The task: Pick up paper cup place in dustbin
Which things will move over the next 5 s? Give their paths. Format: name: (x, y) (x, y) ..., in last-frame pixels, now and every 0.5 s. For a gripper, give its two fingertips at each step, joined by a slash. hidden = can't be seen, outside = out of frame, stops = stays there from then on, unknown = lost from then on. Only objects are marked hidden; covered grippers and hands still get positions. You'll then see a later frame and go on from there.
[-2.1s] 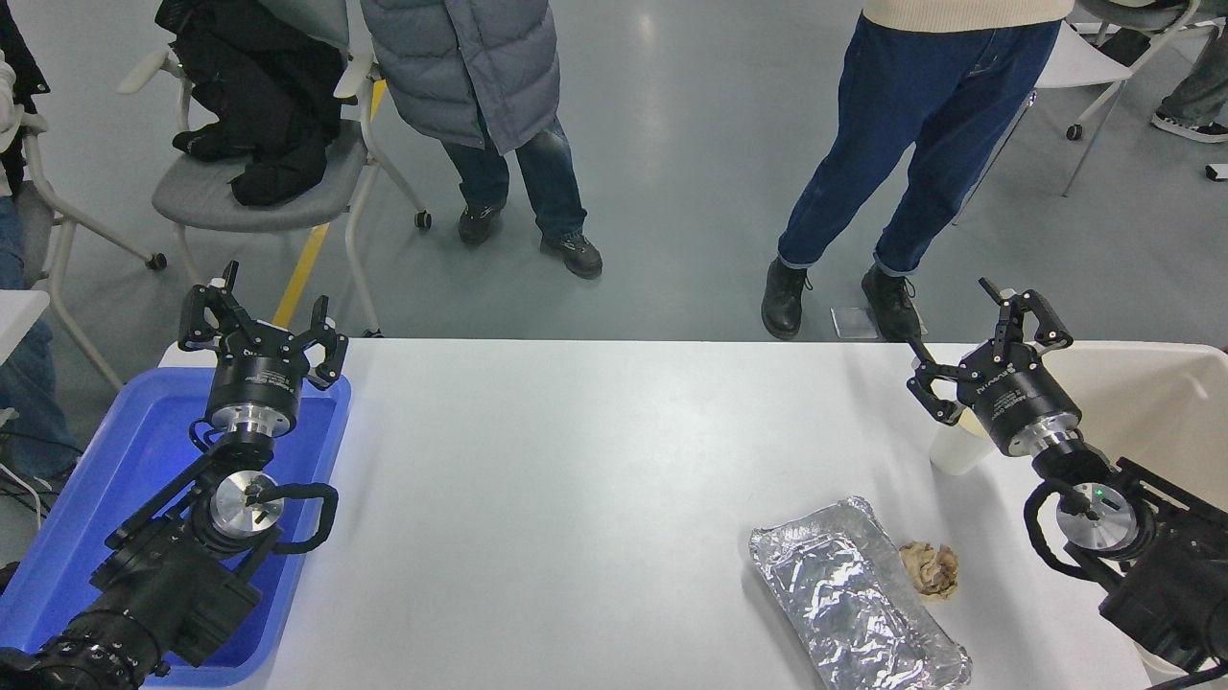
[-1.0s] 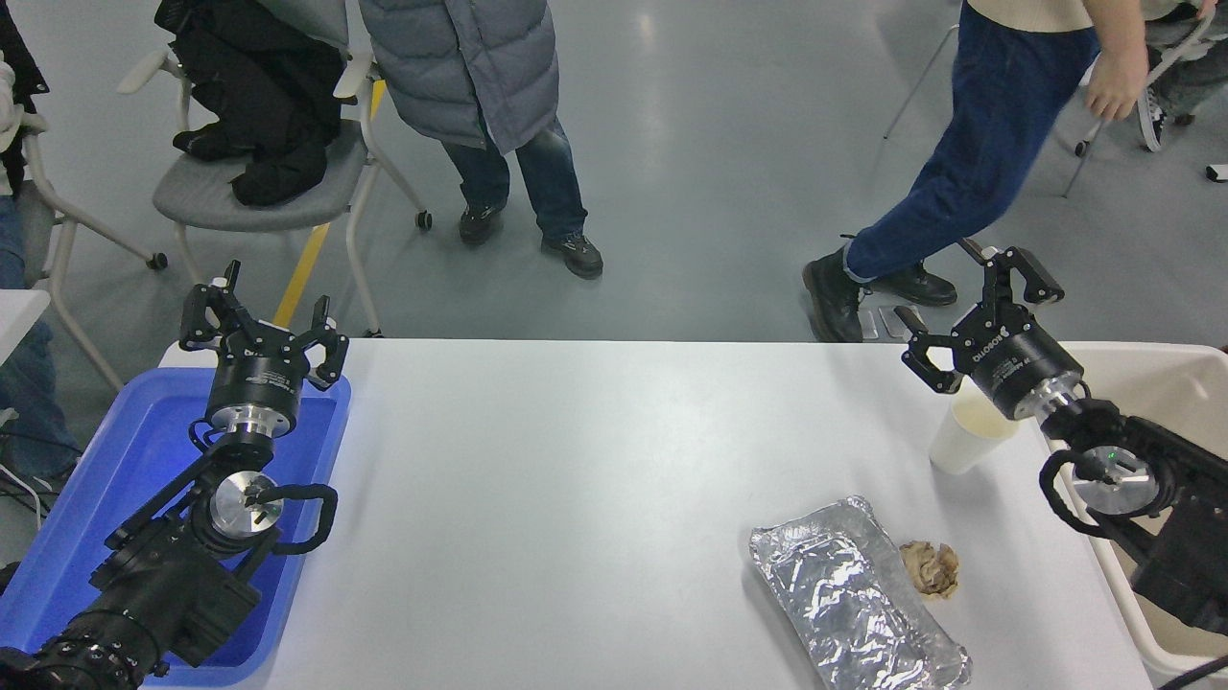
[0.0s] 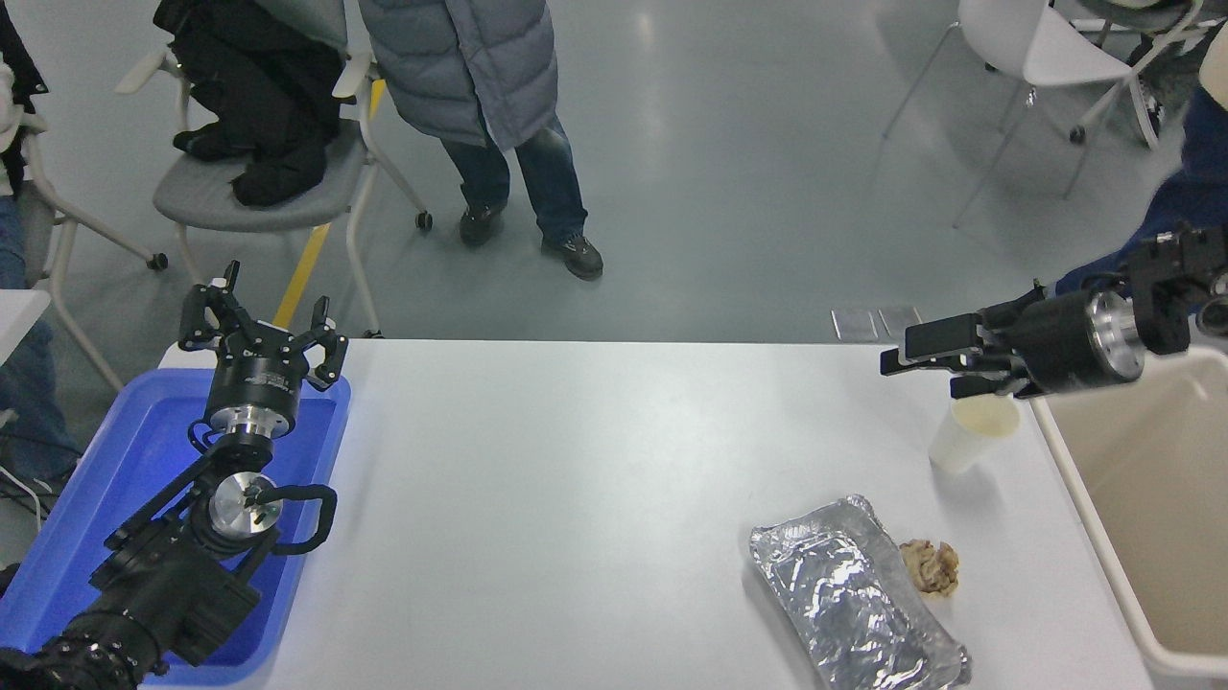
robot's right gripper: (891, 375)/(959, 392) (976, 399)/(1072, 388) (950, 374)/(1056, 371) (989, 394)/(1097, 385) (1036, 351)/(1129, 330) (1002, 343)/(1084, 333) (1017, 373)/(1097, 370) (986, 405)/(1060, 405) (991, 420)/(1025, 420) (1000, 424)/(1000, 424) (997, 407)/(997, 407)

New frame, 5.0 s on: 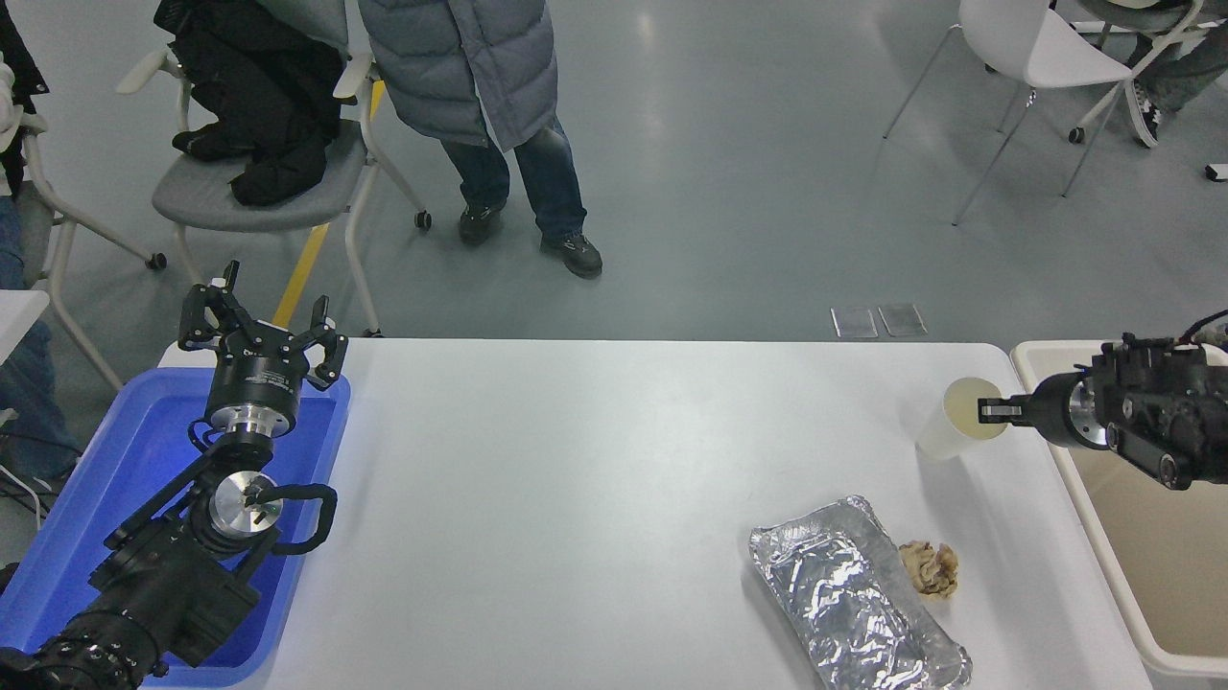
white paper cup: (961, 418) (1027, 343) (1090, 284) (1130, 276) hidden hidden (1194, 476) (1155, 517) hidden hidden hidden
robot's right gripper: (996, 408)/(996, 408) (1068, 327)/(1068, 327) (1134, 259)/(1134, 259) (1208, 253)/(1208, 253) outside outside outside (1186, 489)/outside (1156, 390)/(1223, 442) (1077, 219)/(1148, 257) (892, 252)/(975, 260)

